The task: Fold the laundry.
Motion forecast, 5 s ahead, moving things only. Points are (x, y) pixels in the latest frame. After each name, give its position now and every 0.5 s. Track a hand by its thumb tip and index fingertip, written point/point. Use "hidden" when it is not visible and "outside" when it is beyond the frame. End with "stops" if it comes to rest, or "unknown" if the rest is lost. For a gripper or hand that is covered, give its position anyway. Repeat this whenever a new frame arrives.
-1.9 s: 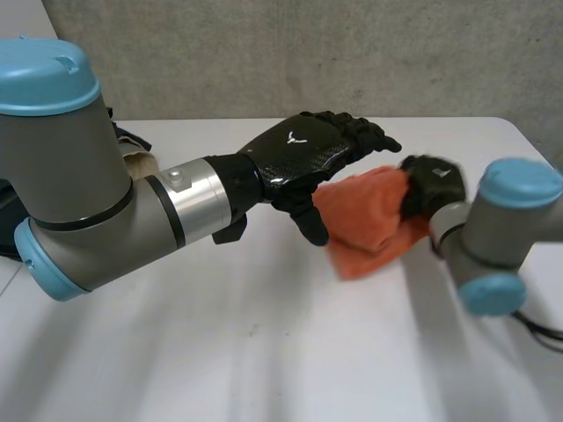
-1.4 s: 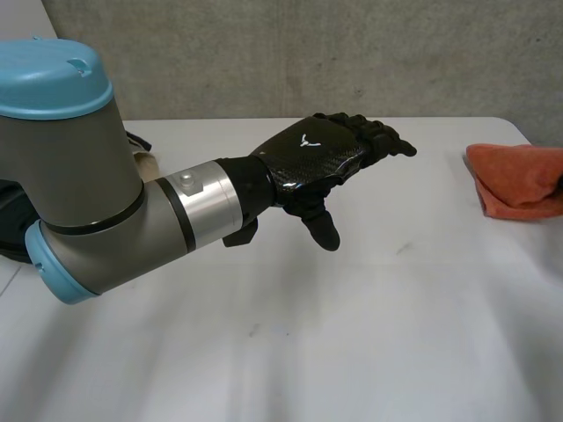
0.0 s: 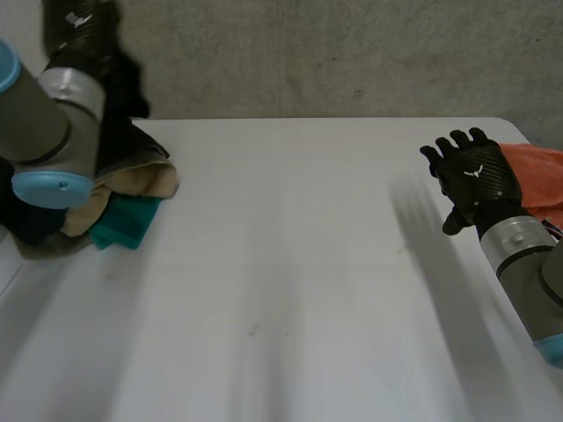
black shorts: (81, 149) (205, 234) (247, 268) (289, 255) (326, 251) (334, 259) (330, 237) (325, 215) (321, 193) (321, 224) (315, 223)
left robot hand: (128, 62)/(118, 16) (214, 153)/(221, 75) (184, 221)/(195, 169) (198, 296)/(210, 258) (219, 305)/(238, 249) (190, 260)/(216, 188) (185, 196)/(204, 140) (181, 132)/(192, 92) (176, 69)/(180, 44) (230, 98)/(234, 0) (215, 156)/(220, 91)
right robot hand: (446, 230)/(422, 149) (459, 236)/(436, 156) (399, 274)/(379, 217) (363, 199)/(346, 162) (386, 178)/(371, 132) (417, 251)/(404, 188) (421, 191)/(410, 139) (425, 131)/(417, 89) (429, 70)/(423, 40) (398, 105)/(397, 18) (413, 198)/(398, 120)

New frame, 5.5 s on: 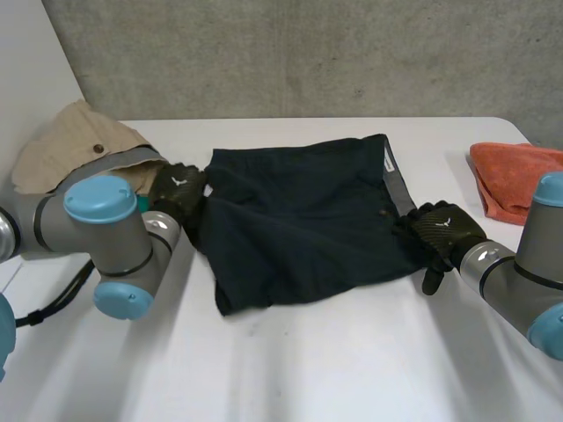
black shorts: (310, 222) (312, 224) (314, 226) (333, 231) (362, 237) (372, 238) (380, 241) (384, 249) (362, 256) (362, 258) (358, 254)
left robot hand: (199, 215)/(207, 183) (204, 251)/(216, 215) (209, 287)/(225, 247) (231, 263)/(251, 212) (265, 198)/(287, 134) (273, 184)/(299, 116) (267, 200)/(293, 122) (289, 197)/(314, 104) (335, 199)/(360, 114) (333, 244)/(360, 173) (331, 214)/(395, 114)
right robot hand: (428, 291)/(398, 223) (433, 286)/(404, 230) (438, 281)/(409, 237) (447, 250)/(425, 207) (459, 200)/(446, 153) (461, 231)/(451, 186) (445, 258)/(430, 219) (424, 214)/(406, 157) (416, 212)/(401, 124) (411, 267)/(385, 201) (406, 263)/(375, 195)

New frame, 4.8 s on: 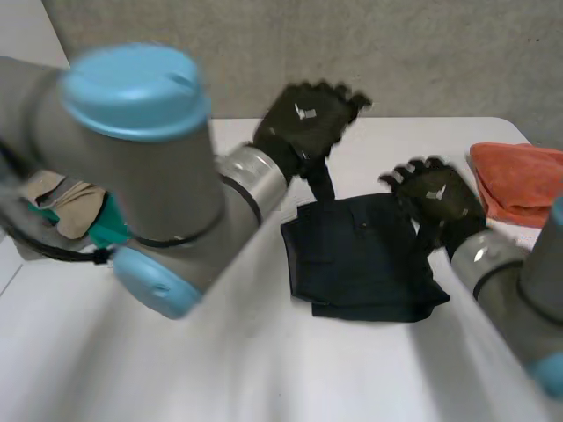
black shorts: (362, 258) (352, 248) (439, 150) (524, 168) (526, 165) (526, 170) (526, 175) stops
khaki shorts: (91, 164) (91, 164) (91, 164) (91, 164) (92, 164) (97, 162) (143, 179) (308, 257) (306, 256) (315, 249) (347, 227)
left robot hand: (327, 200)/(369, 102) (336, 234)/(435, 132) (349, 226)/(430, 109) (347, 226)/(428, 111) (326, 200)/(398, 86) (207, 161)/(241, 86) (161, 160)/(170, 108) (341, 258)/(371, 174) (254, 184)/(282, 110) (229, 255)/(253, 214) (262, 313)/(287, 245)
right robot hand: (421, 253)/(381, 178) (385, 277)/(365, 220) (440, 141)/(429, 92) outside outside outside (456, 222)/(427, 159) (473, 214)/(450, 146) (437, 256)/(416, 196) (391, 239)/(377, 204) (381, 164)/(364, 133)

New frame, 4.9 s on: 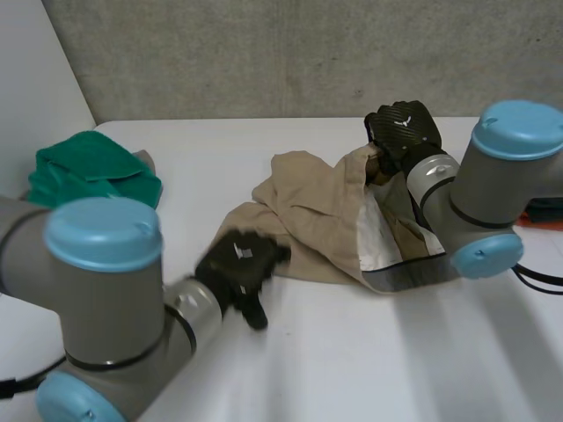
khaki shorts: (343, 224) (365, 240) (350, 178) (330, 193) (326, 234) (325, 235) (326, 227) (332, 206) (313, 95) (302, 166) (308, 254)
left robot hand: (260, 326)/(289, 254) (266, 260)/(282, 208) (234, 140)/(241, 103) (231, 211)/(246, 166) (244, 306)/(261, 252) (243, 316)/(252, 262) (232, 280)/(238, 232) (206, 175)/(214, 143) (183, 60)/(191, 43) (173, 231)/(201, 199) (188, 342)/(227, 288)
right robot hand: (384, 171)/(369, 141) (370, 140)/(341, 102) (406, 77)/(374, 44) (413, 140)/(387, 95) (397, 233)/(371, 179) (391, 283)/(366, 230) (398, 270)/(376, 223) (427, 164)/(409, 130) outside (435, 299)/(406, 268) (430, 295)/(405, 264)

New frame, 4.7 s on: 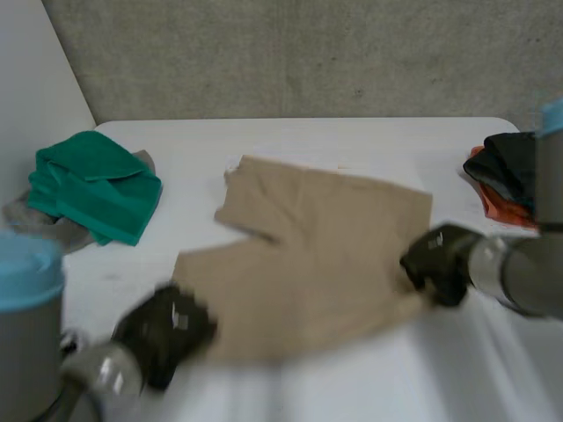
khaki shorts: (304, 259) (310, 250) (317, 241) (324, 232) (326, 244) (327, 251) (327, 252) (327, 253) (360, 201) (400, 136) (530, 158)
left robot hand: (172, 378)/(214, 332) (199, 318)/(237, 259) (227, 258)/(260, 186) (255, 198)/(282, 113) (245, 195)/(271, 105) (248, 190)/(277, 97) (271, 184)/(308, 88) (294, 178)/(340, 79) (312, 192)/(373, 88) (330, 212)/(408, 102) (329, 235)/(408, 131)
right robot hand: (435, 299)/(406, 268) (427, 293)/(404, 261) (418, 287)/(401, 253) (410, 281)/(398, 246) (329, 281)/(310, 254) (294, 281)/(270, 250) (331, 279)/(302, 225) (367, 276)/(334, 201) (394, 210)/(369, 144) (418, 127)/(404, 79) (561, 163)/(560, 141)

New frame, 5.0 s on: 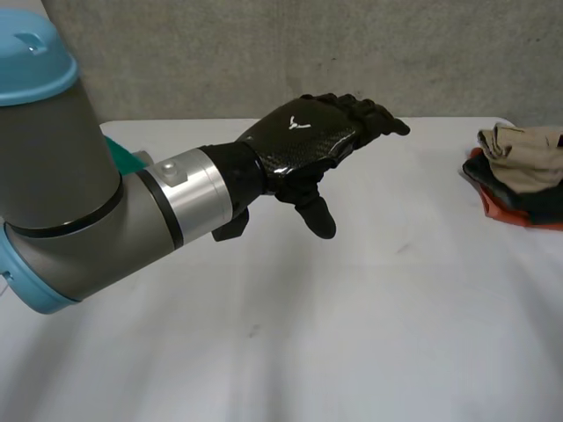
green towel: (96, 187) (96, 187) (96, 187) (97, 183) (198, 227) (297, 274) (299, 274) (319, 264) (369, 234) (362, 233) (332, 257)
left robot hand: (329, 235)/(408, 131) (320, 200)/(394, 107) (223, 74)/(262, 27) (106, 176)/(108, 136) (211, 229)/(230, 173) (281, 271)/(313, 197) (159, 231)/(181, 172) (190, 230)/(212, 184) (242, 248)/(267, 178) (318, 276)/(328, 235) (227, 217)/(243, 183)
right robot hand: (561, 163)/(560, 141) outside outside (418, 248)/(385, 173) (444, 247)/(418, 169) (451, 253)/(430, 172) (383, 311)/(357, 237) (400, 252)/(380, 210) (431, 170)/(402, 122) (419, 164)/(391, 120) (412, 195)/(387, 157)

